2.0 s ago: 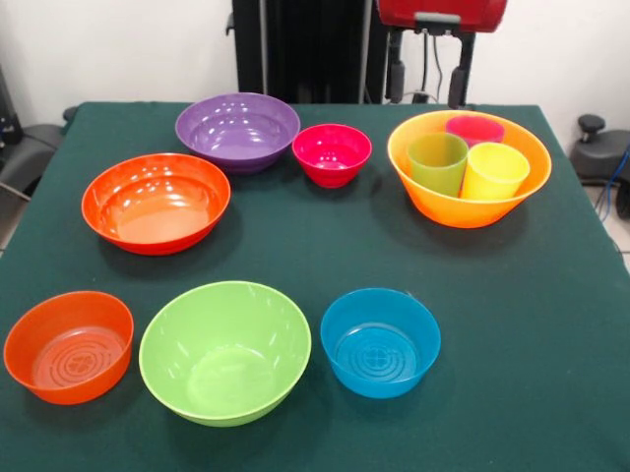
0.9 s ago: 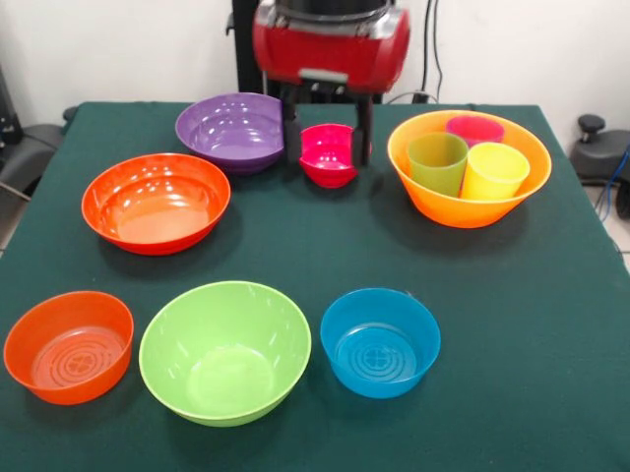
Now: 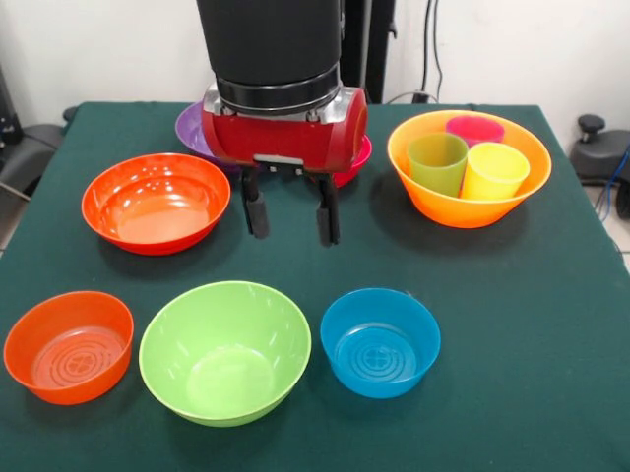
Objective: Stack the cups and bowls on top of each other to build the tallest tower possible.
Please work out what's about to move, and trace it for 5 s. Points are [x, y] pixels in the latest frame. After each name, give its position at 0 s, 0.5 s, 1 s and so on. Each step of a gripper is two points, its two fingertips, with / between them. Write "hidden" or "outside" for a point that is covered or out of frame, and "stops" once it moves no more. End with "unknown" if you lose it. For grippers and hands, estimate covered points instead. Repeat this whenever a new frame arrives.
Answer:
gripper: [324, 245]/[273, 239] [321, 243]/[270, 236] [313, 244]/[261, 237] [262, 242]/[213, 233] [207, 217]/[163, 208] [180, 195]/[138, 186] [185, 187]/[144, 178] [202, 185]/[163, 177] [208, 188]/[168, 180] [211, 206]/[171, 200] [222, 228]/[181, 222]

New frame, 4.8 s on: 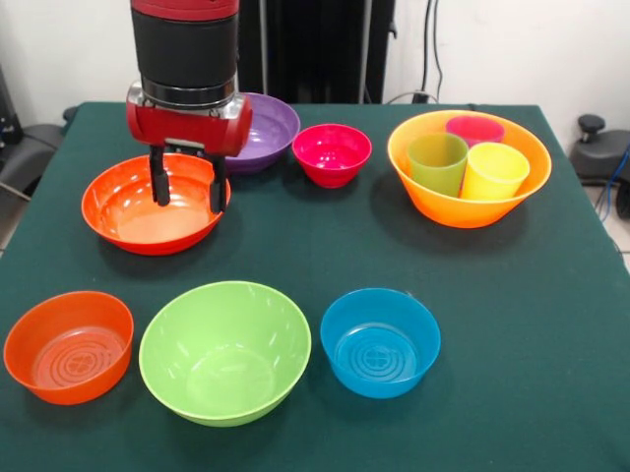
shallow glossy orange bowl: [156, 204] [156, 204] [156, 204] [156, 204] [156, 204] [156, 204] [156, 204] [156, 204] [156, 203] [161, 195] [166, 191]
gripper: [213, 210]/[172, 204] [230, 233]/[189, 228] [281, 244]/[240, 240] [293, 241]/[255, 237] [277, 215]/[242, 210] [252, 203]/[218, 196] [232, 195]/[198, 187] [218, 190]/[185, 180] [224, 193]/[192, 185] [229, 201]/[197, 193] [232, 203]/[200, 196]

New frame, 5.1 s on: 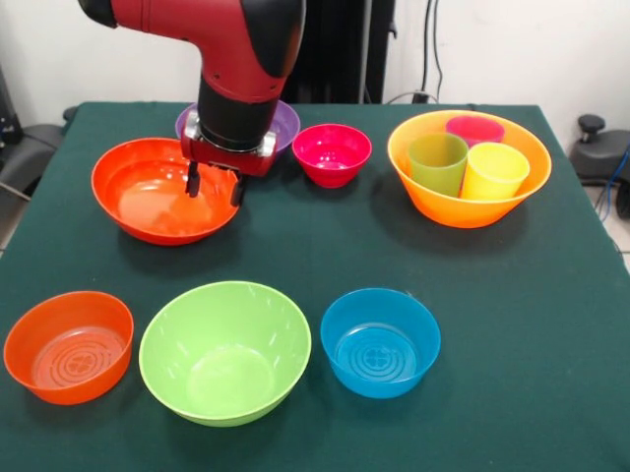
shallow glossy orange bowl: [166, 191] [170, 190] [175, 200] [177, 205] [177, 205] [177, 205] [177, 205] [177, 205] [162, 203] [145, 207] [144, 180]
gripper: [232, 204]/[200, 197] [237, 207]/[204, 200] [242, 203]/[210, 197] [252, 199]/[219, 194] [262, 199]/[228, 195] [273, 205]/[239, 201] [278, 221]/[245, 217] [264, 230]/[232, 225] [237, 225]/[219, 222] [210, 217]/[210, 217] [212, 196]/[212, 196]

